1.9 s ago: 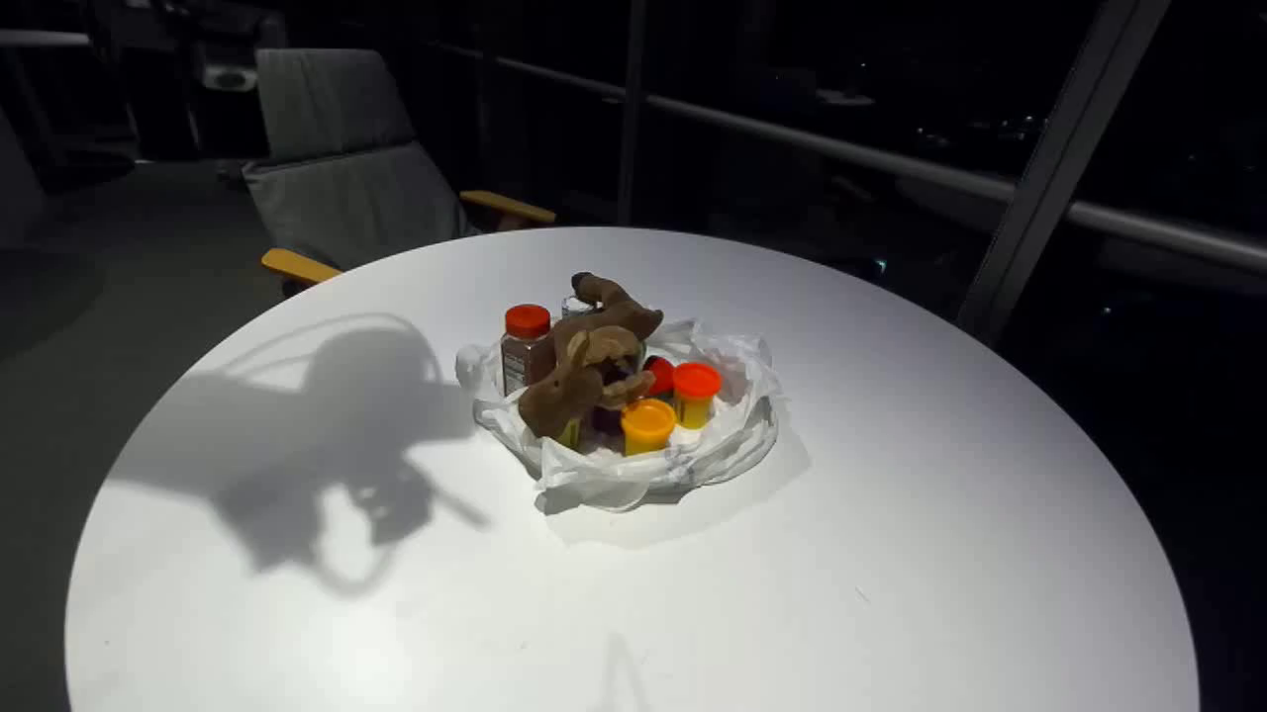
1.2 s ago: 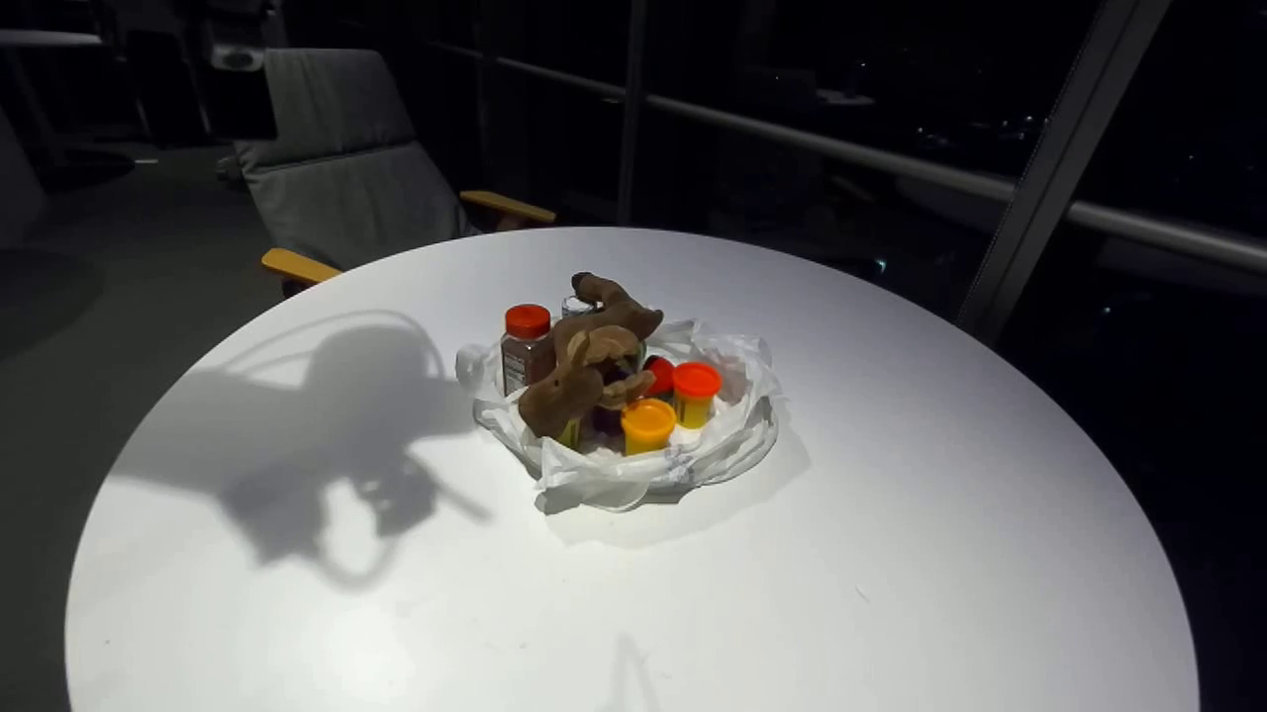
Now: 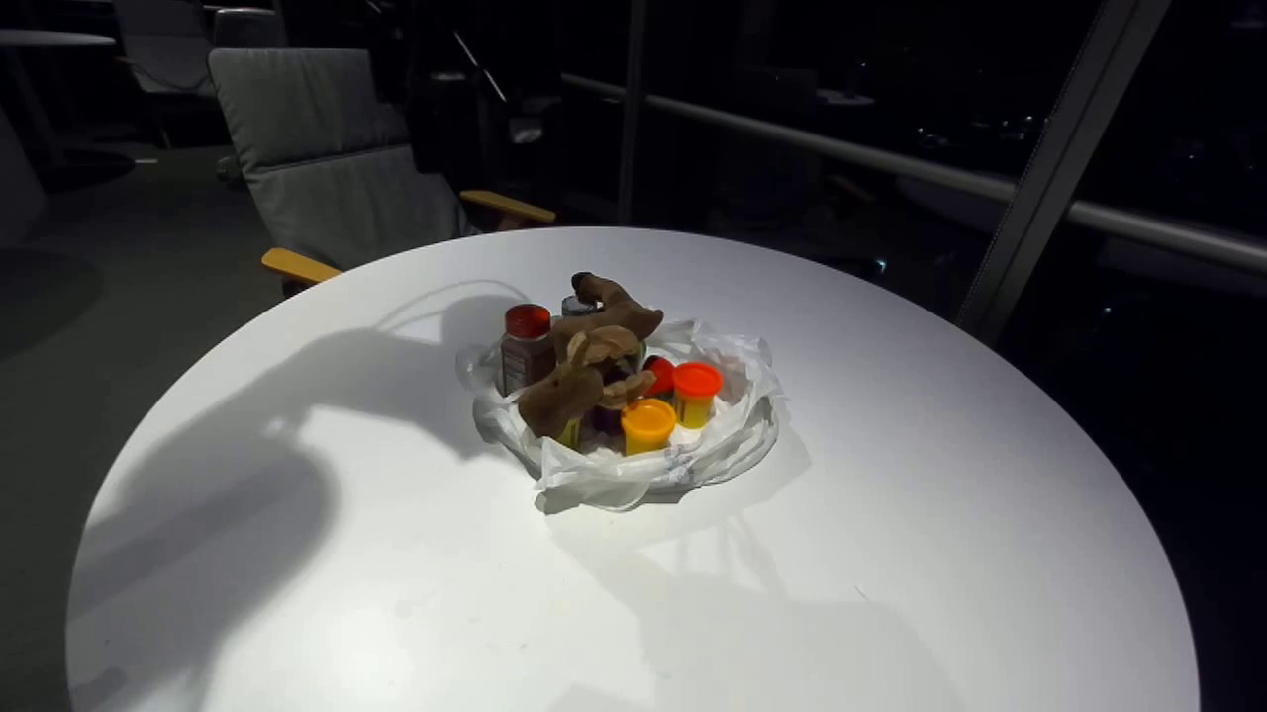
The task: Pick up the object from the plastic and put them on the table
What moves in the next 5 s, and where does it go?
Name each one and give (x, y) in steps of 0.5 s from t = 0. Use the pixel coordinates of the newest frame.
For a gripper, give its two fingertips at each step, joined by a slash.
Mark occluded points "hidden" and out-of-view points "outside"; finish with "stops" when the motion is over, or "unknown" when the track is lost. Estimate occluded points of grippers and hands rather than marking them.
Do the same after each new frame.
brown plush moose: (590, 360) (590, 360) (588, 358) (583, 344) (583, 316) (608, 289) (643, 281) (686, 397) (729, 513) (740, 544) (740, 544)
gripper: (526, 183)/(442, 175) (629, 276)/(560, 251) (663, 320)/(601, 292) (639, 342)/(604, 323) (622, 314)/(619, 312) (647, 232)/(644, 230) (730, 247)/(727, 244) (853, 340)/(850, 337) (872, 418)/(856, 396) (857, 413)/(822, 355) (585, 211)/(559, 185)

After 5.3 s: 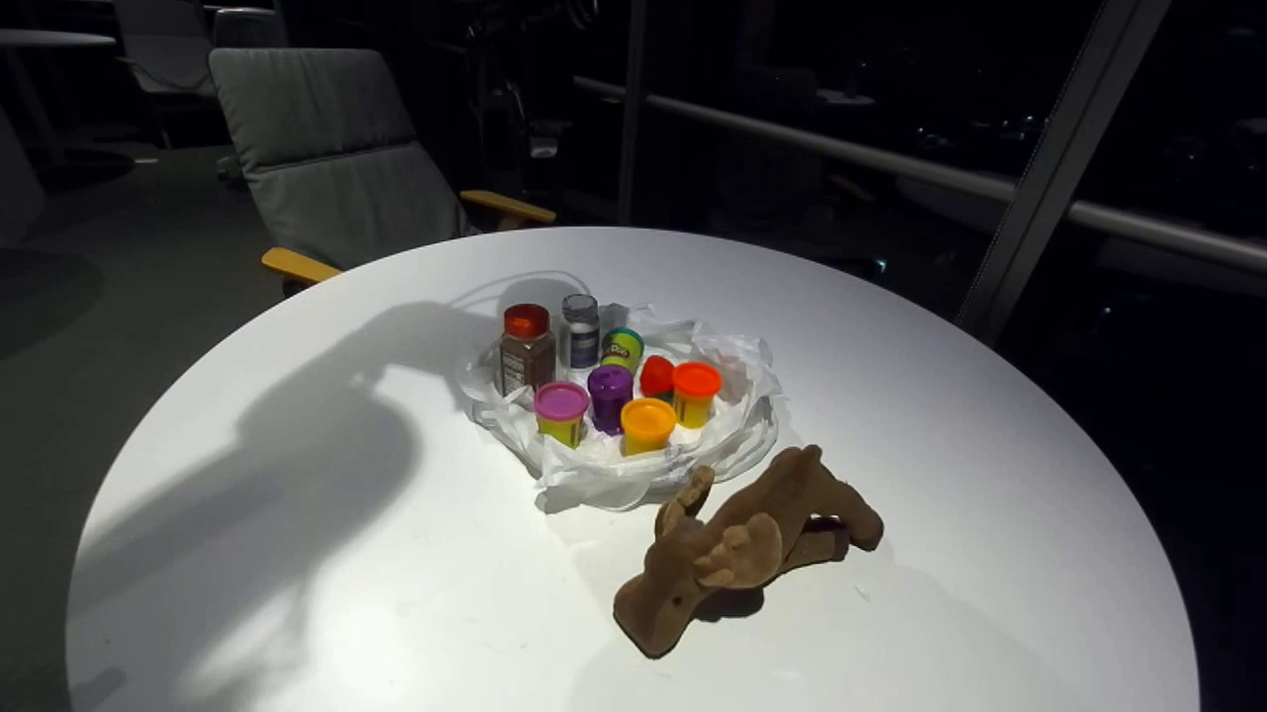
spice jar with red lid: (527, 352) (527, 352) (527, 352) (526, 352) (526, 347) (504, 317) (430, 255) (433, 303) stops
gripper: (543, 193)/(504, 175) (573, 294)/(511, 275) (569, 307)/(501, 289) (557, 329)/(489, 312) (539, 349)/(503, 339) (527, 299)/(492, 292) (441, 243)/(409, 237) (442, 300)/(415, 291) (447, 291)/(411, 278) (500, 252)/(457, 233) (570, 282)/(536, 260)

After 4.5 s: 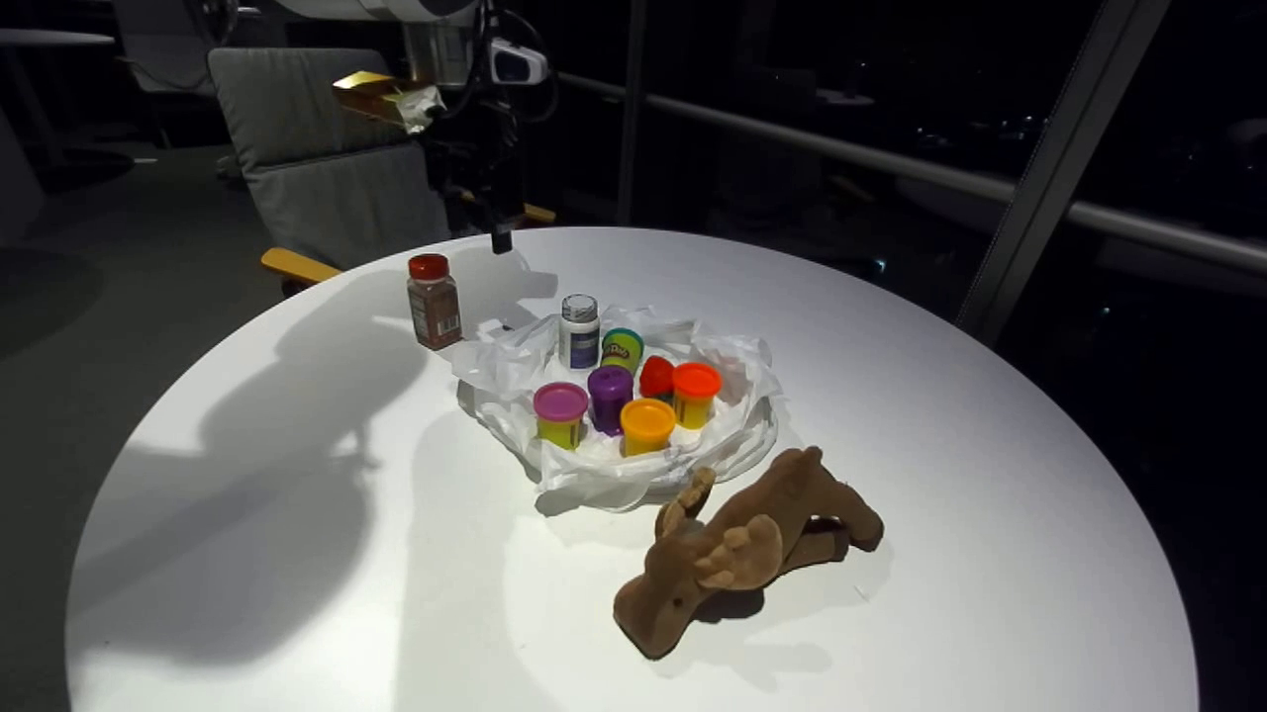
white pill bottle: (578, 332) (578, 332) (578, 332) (578, 332) (580, 327) (501, 297) (410, 263) (360, 339) (360, 380) stops
gripper: (504, 251)/(462, 232) (572, 286)/(539, 264) (568, 325)/(544, 301) (578, 317)/(561, 293) (586, 313)/(579, 301) (573, 272)/(566, 260) (417, 241)/(405, 230) (369, 323)/(353, 308) (376, 357)/(354, 337) (399, 291)/(361, 263) (491, 301)/(454, 268)

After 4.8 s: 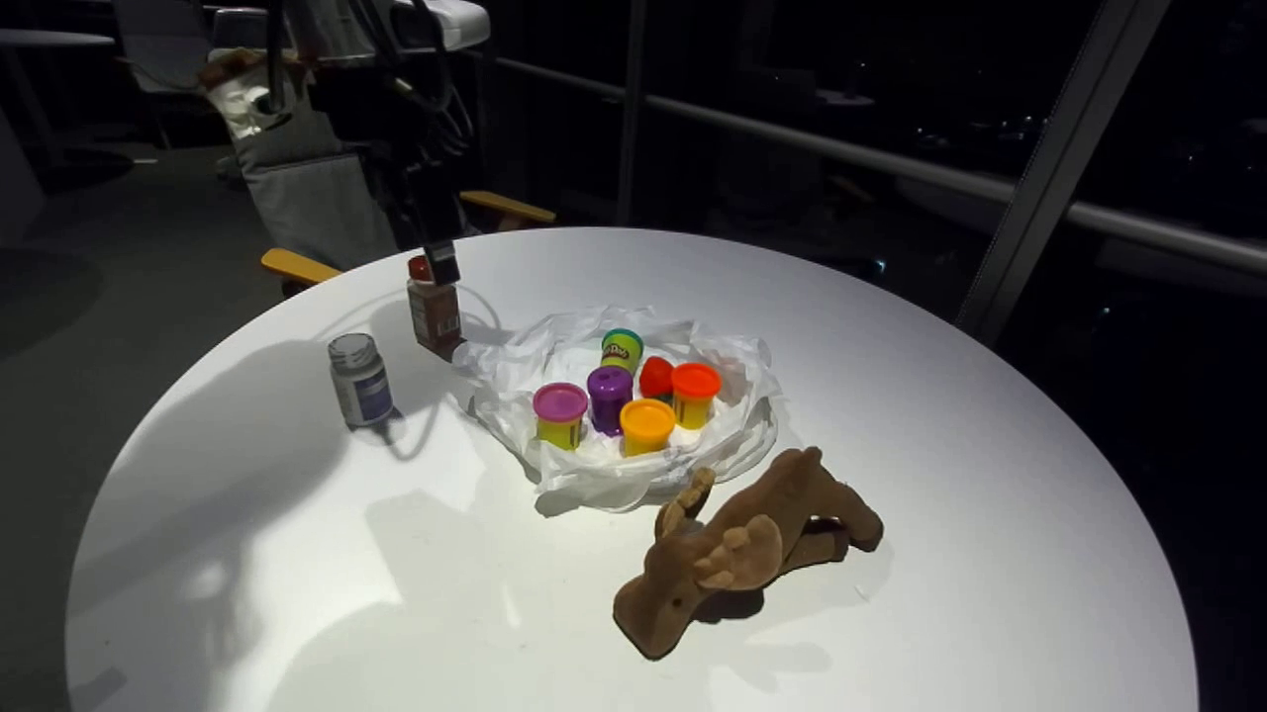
play-doh tub with pink lid: (560, 415) (560, 415) (560, 415) (560, 415) (558, 415) (505, 380) (376, 356) (371, 428) (379, 449) stops
gripper: (449, 279)/(412, 249) (542, 353)/(506, 314) (565, 406)/(524, 363) (582, 421)/(542, 377) (580, 430)/(557, 402) (542, 388)/(523, 361) (389, 363)/(373, 338) (389, 444)/(373, 417) (414, 415)/(383, 374) (529, 319)/(493, 276) (629, 371)/(604, 319)

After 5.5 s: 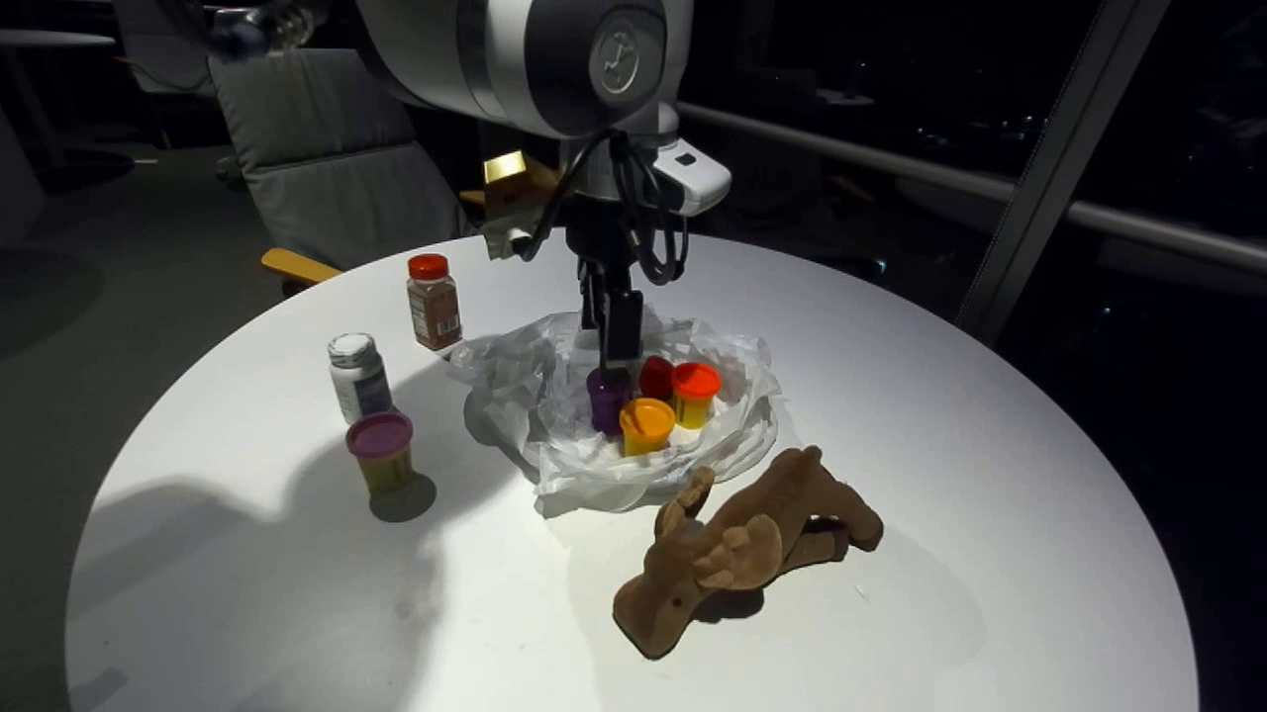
purple plastic container: (610, 400) (610, 400) (608, 390) (532, 334) (418, 392) (393, 470) (406, 520) stops
gripper: (612, 382)/(593, 331) (610, 405)/(594, 355) (600, 394)/(592, 367) (524, 339)/(517, 312) (398, 399)/(400, 360) (365, 482)/(370, 430) (387, 543)/(390, 482) (466, 484)/(445, 402) (632, 332)/(579, 284) (667, 378)/(613, 334) (662, 434)/(610, 390)

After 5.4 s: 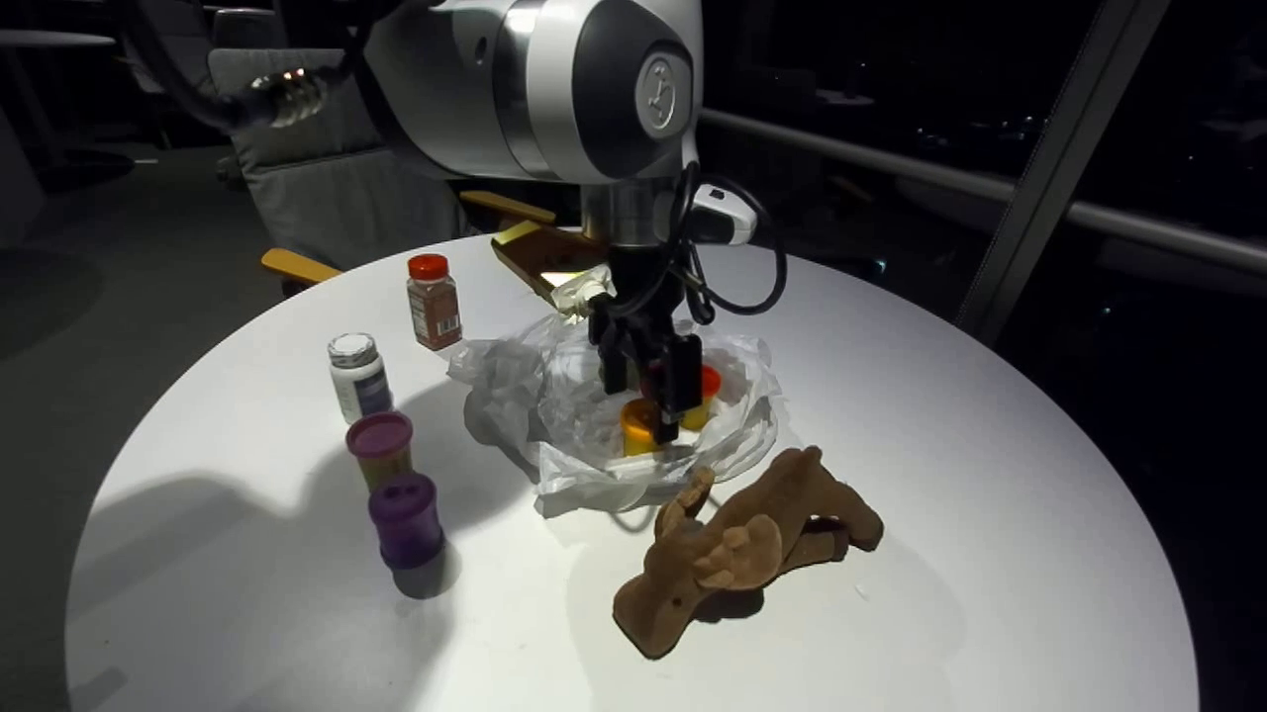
play-doh tub with orange lid: (647, 429) (616, 412) (572, 398) (496, 503) (486, 595) (491, 612) stops
gripper: (666, 439)/(617, 395) (652, 441)/(626, 413) (583, 406)/(559, 374) (473, 527)/(461, 472) (493, 630)/(487, 562) (543, 552)/(523, 458) (633, 337)/(601, 280) (699, 358)/(667, 306) (709, 382)/(678, 333) (710, 402)/(681, 353) (705, 413)/(686, 379)

